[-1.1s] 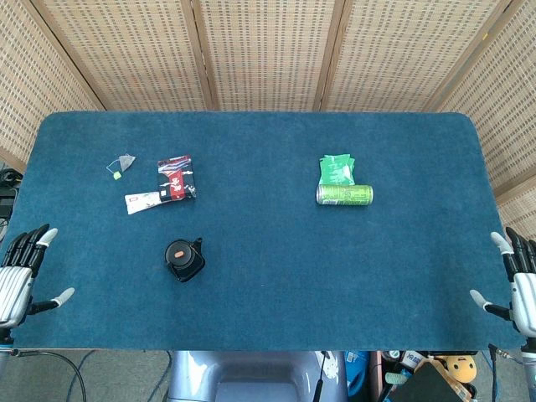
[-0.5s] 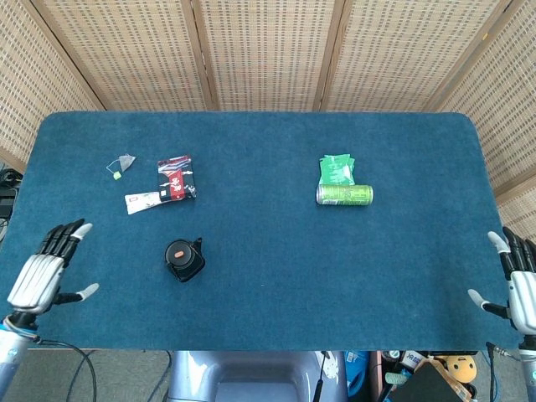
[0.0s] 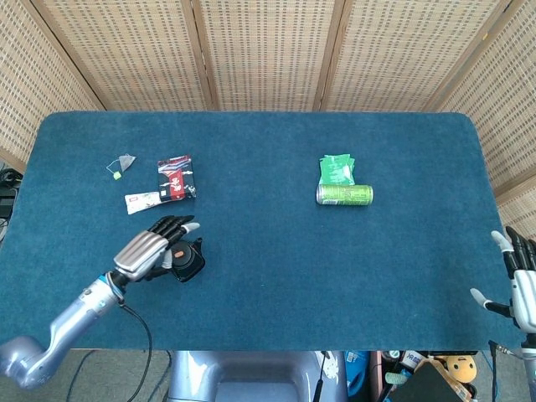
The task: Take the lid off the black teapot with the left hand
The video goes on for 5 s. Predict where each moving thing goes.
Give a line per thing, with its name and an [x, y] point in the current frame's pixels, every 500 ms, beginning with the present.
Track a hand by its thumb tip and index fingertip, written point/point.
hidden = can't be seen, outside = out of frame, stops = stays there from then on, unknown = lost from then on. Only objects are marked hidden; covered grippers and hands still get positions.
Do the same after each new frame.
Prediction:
black teapot: [184, 260] [184, 260] [183, 261] [176, 262] [167, 264] stops
black teapot lid with orange knob: [179, 253] [179, 253] [178, 254] [171, 256] [162, 258] stops
left robot hand: [167, 265]/[199, 225] [206, 282]/[238, 257] [201, 292]/[230, 272] [182, 298]/[209, 281] [162, 294]/[185, 280] [154, 262]/[164, 250] [153, 265]/[160, 253] [155, 268]/[160, 254] [157, 267]/[162, 255] stops

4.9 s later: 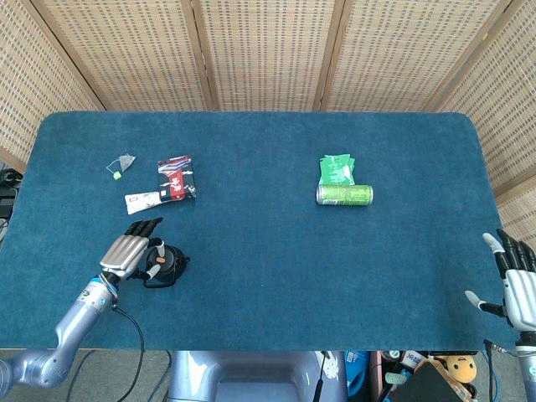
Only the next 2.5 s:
black teapot lid with orange knob: [162, 260] [162, 259] [153, 251] [133, 235] [129, 237] [130, 243]
left robot hand: [159, 266]/[162, 255] [159, 263]/[161, 256] [150, 255]/[153, 248] [130, 239]/[132, 231] [126, 240]/[127, 234] [120, 243]/[114, 201]

